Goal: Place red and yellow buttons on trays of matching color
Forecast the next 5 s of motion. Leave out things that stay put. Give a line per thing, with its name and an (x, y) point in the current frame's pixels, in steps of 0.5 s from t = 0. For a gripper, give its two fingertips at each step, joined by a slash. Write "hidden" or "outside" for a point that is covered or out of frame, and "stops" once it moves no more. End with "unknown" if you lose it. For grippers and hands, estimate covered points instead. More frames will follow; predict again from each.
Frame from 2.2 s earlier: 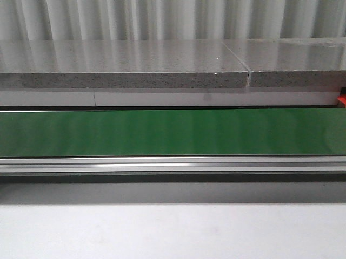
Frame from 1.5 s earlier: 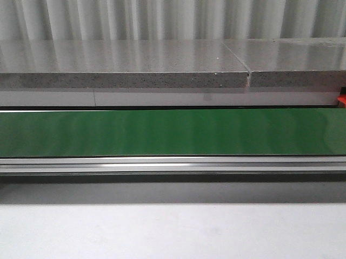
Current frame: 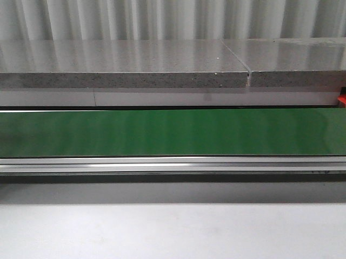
red mushroom push button: hidden hidden hidden hidden (1, 114) (11, 114) (28, 113) (46, 113) (64, 113) (82, 113) (99, 113)

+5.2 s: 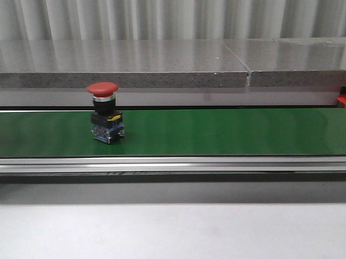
red mushroom push button: (106, 113) (123, 112) (140, 112) (157, 112) (174, 112) (192, 112) (209, 112) (228, 112) (246, 111) (263, 111) (283, 106)
yellow mushroom push button: hidden hidden hidden hidden (4, 115) (14, 113) (29, 112) (47, 112) (64, 112) (81, 112) (98, 111)
robot's right gripper: outside outside outside outside outside outside outside outside outside (302, 86)/(341, 84) (268, 107)/(300, 103)

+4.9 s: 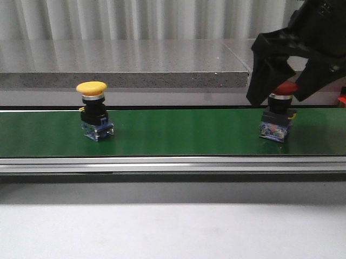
red mushroom push button: (278, 111) (301, 84) hidden hidden hidden hidden hidden hidden hidden hidden hidden
yellow mushroom push button: (95, 111) (112, 111) (129, 111) (146, 111) (163, 111) (180, 111) (199, 110) (219, 110) (237, 110) (256, 110) hidden
robot's right gripper: (267, 100)/(302, 97) (292, 86)/(311, 84) outside outside outside outside outside (317, 81)/outside (256, 111)/(282, 105) (246, 109)/(273, 102) (254, 99)/(269, 96)

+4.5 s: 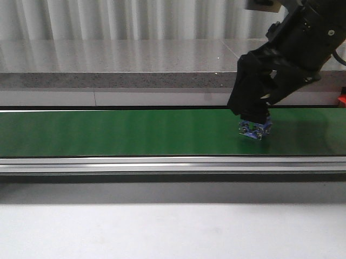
robot's right gripper: (246, 109)/(273, 102) (254, 99)/(269, 96) outside outside outside outside outside outside outside outside outside

